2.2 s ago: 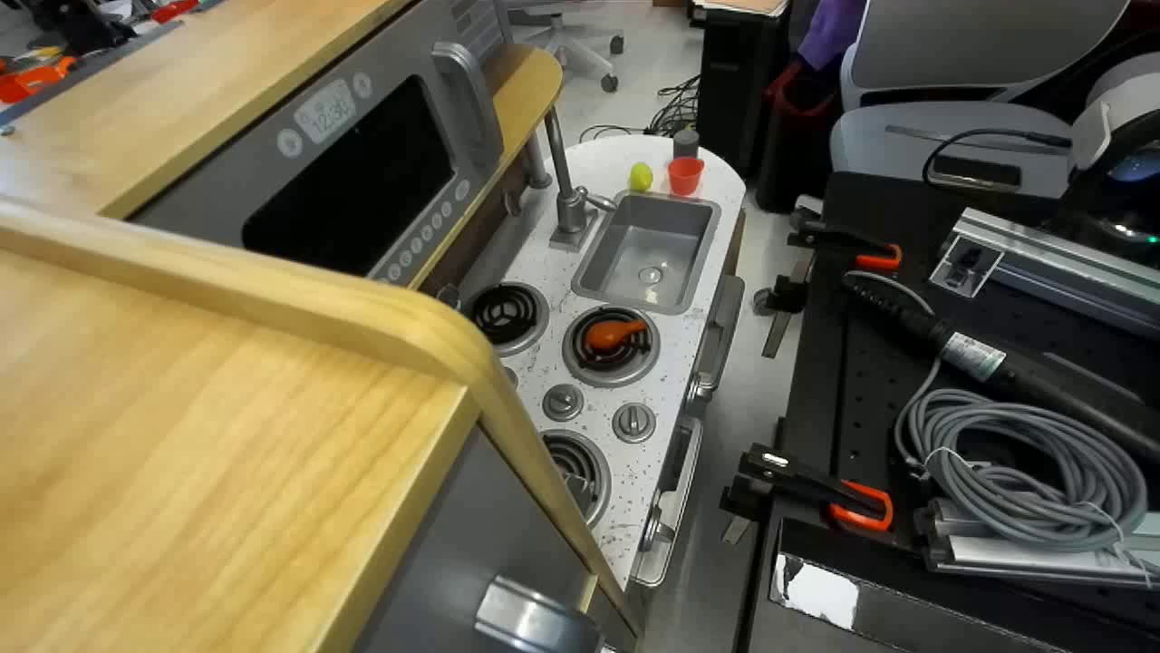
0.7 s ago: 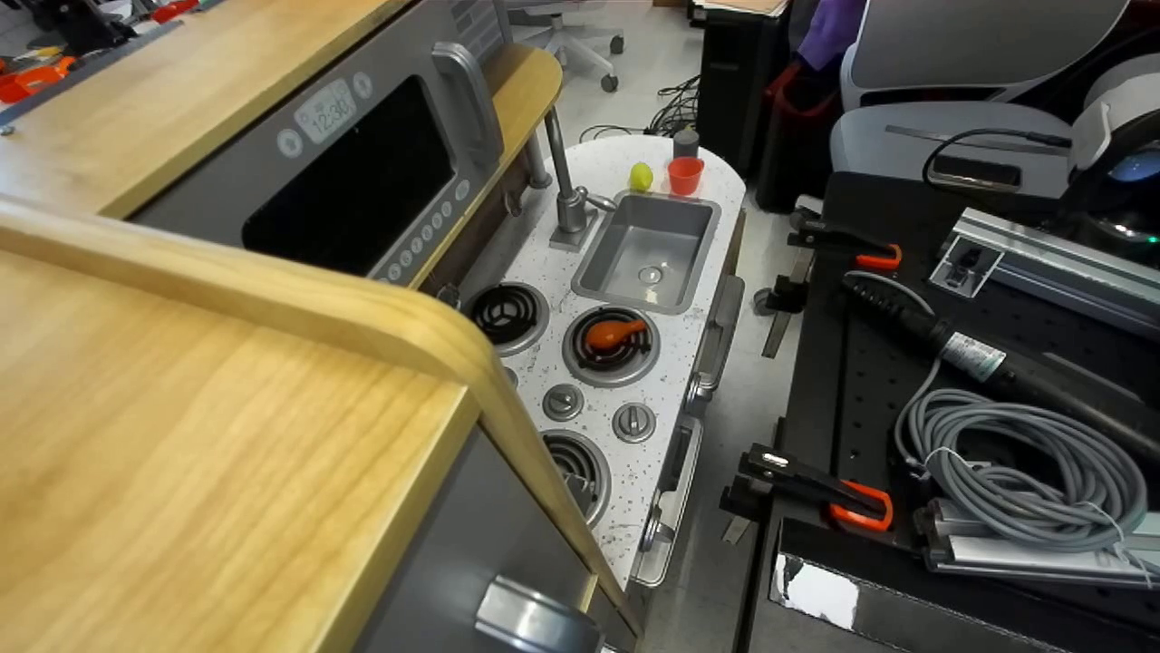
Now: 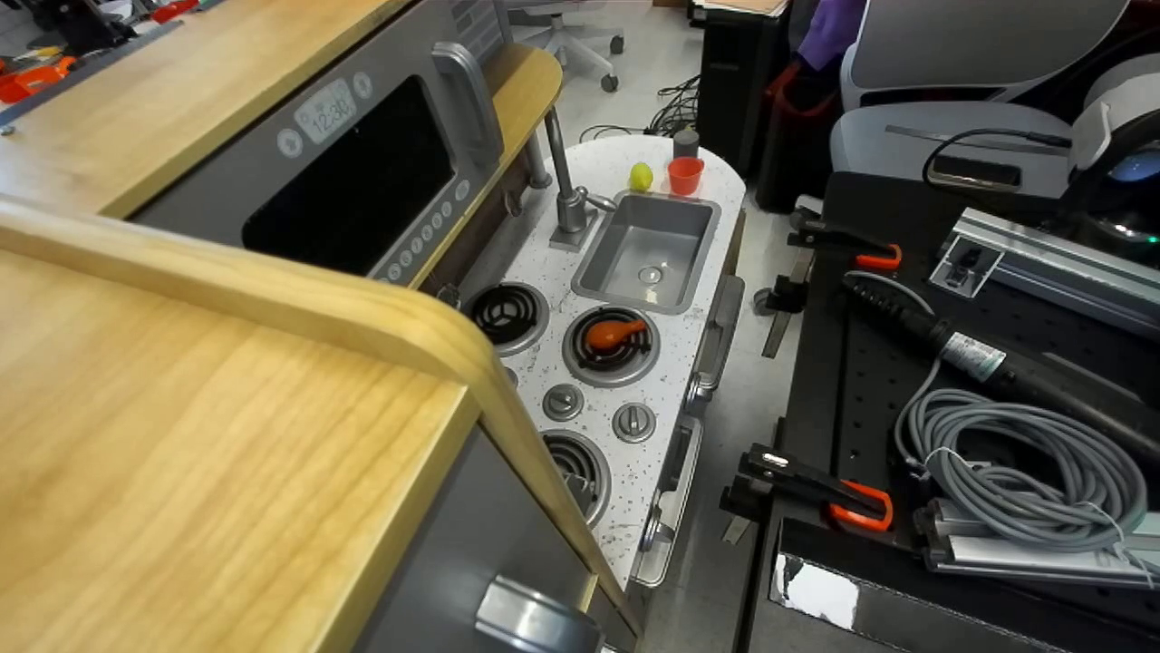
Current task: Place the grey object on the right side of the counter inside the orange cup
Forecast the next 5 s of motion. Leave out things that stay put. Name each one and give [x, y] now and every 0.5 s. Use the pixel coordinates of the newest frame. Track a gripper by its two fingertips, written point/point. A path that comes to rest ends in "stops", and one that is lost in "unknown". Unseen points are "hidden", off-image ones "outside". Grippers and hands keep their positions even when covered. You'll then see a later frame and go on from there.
gripper: outside outside [839, 20]/[815, 54] [814, 55]/[789, 90] [799, 73]/[771, 105] [756, 76]/[726, 104] [729, 90]/[700, 118] [710, 108]/[682, 135] [703, 124]/[677, 151] [691, 132]/[666, 161] [689, 127]/[666, 155]

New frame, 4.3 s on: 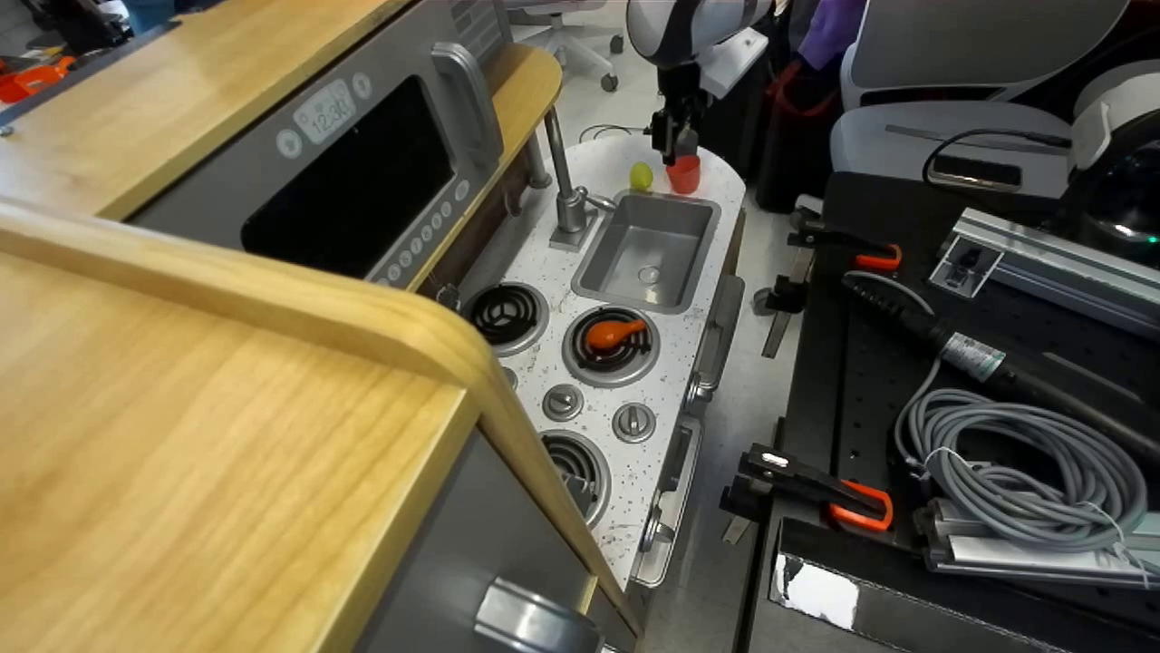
grey shaker: [685, 149] [685, 148] [685, 147] [688, 134] [691, 109] [694, 118] [697, 145] [693, 147] [702, 144] [700, 148] [696, 152]
gripper: [695, 133]/[671, 162] [688, 126]/[663, 155] [688, 138]/[673, 155] [690, 123]/[680, 135] [694, 92]/[683, 104] [695, 102]/[683, 114] [699, 136]/[688, 148] [693, 135]/[682, 148] [702, 131]/[692, 144] [702, 137]/[691, 151] [697, 139]/[686, 153]

